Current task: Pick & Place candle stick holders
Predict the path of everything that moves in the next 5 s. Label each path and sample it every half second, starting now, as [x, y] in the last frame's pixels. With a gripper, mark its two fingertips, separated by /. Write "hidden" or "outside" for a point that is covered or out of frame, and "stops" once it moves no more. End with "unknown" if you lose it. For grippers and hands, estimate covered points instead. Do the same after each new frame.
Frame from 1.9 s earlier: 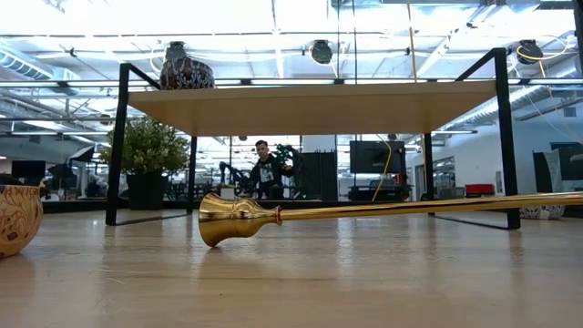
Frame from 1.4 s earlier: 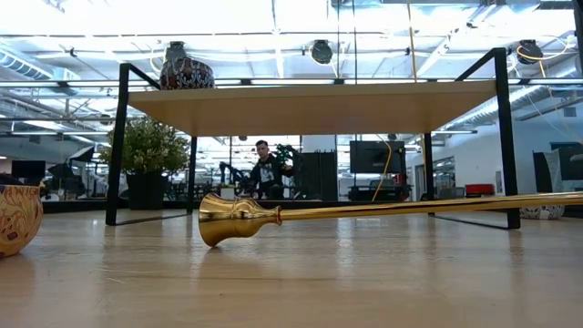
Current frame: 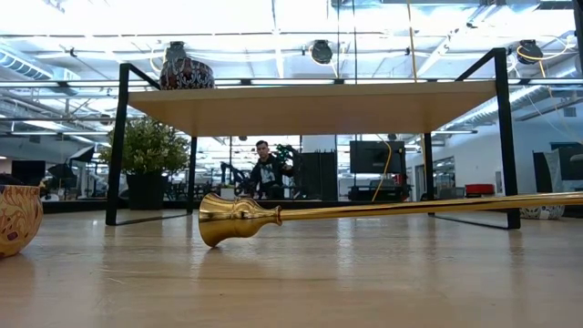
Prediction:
tall gold candlestick: hidden hidden hidden hidden hidden [231, 31] [234, 44] [229, 42] [225, 41] [220, 40] [225, 42]
robot's left gripper: outside outside outside outside outside [243, 7]/[244, 5] [244, 47]/[245, 46] [236, 53]/[237, 52] [228, 56]/[230, 56] [228, 60]/[229, 60] [231, 67]/[233, 67]

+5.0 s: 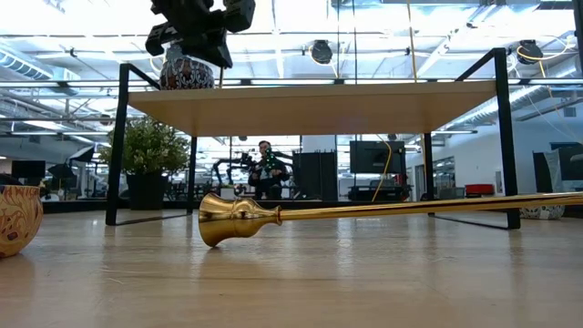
robot's left gripper: [231, 67]/[233, 67] [233, 71]/[234, 70] [231, 73]/[233, 73] [231, 74]/[235, 73] [232, 75]/[234, 75] [229, 74]/[239, 71] [225, 76]/[235, 74] [221, 70]/[238, 64] [209, 73]/[241, 57] [179, 11]/outside outside

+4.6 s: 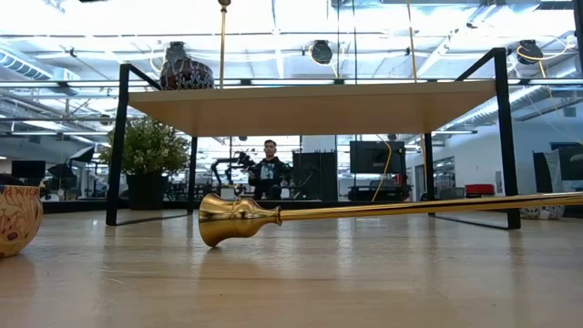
robot's left gripper: outside outside outside [18, 14]/outside outside [32, 25]/[20, 6] [44, 25]/[35, 8] [39, 23]/[32, 4] [105, 7]/outside outside [147, 1]/outside
robot's right gripper: outside outside outside outside outside outside [535, 81]/[535, 81] [536, 84]/[536, 84] [539, 115]/[539, 115] [555, 157]/[555, 157] [538, 163]/[545, 164]

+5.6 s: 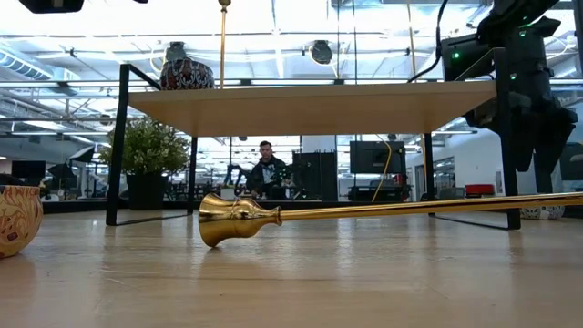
white patterned round candle holder: [541, 206] [541, 206] [540, 206] [538, 206] [537, 206] [536, 206] [533, 206] [532, 206] [537, 206] [541, 197] [524, 154]
robot's left gripper: [150, 2]/outside outside outside outside outside outside outside outside stops
robot's right gripper: [527, 172]/[553, 172] [530, 186]/[556, 181] [527, 192]/[554, 186] [530, 207]/[559, 201] [533, 214]/[563, 209] [534, 220]/[561, 216] [531, 220]/[558, 216] [512, 219]/[543, 217] [516, 219]/[542, 217] [537, 213]/[564, 213] [516, 164]/[537, 167]

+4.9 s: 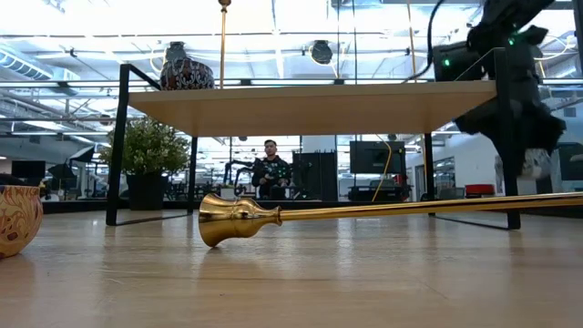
white patterned round candle holder: [524, 164] [523, 113] [511, 68] [501, 40] [472, 7] hidden hidden hidden hidden [326, 1] [326, 2]
robot's right gripper: [520, 175]/[541, 177] [523, 123]/[539, 127] [504, 67]/[520, 85] [507, 38]/[519, 68] outside/[454, 3] outside outside outside outside outside/[320, 7] outside/[319, 11]

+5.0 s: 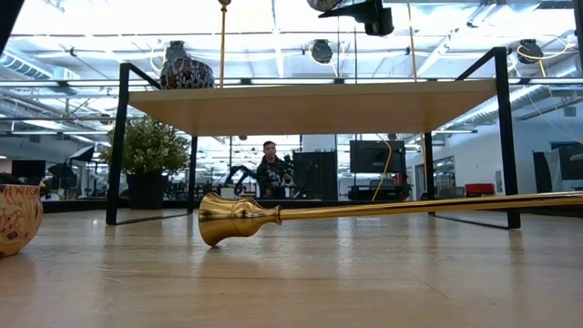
robot's right gripper: outside/[319, 11] outside/[319, 10] outside/[319, 7] outside/[320, 8] outside/[320, 8] outside/[319, 2] outside outside outside outside outside

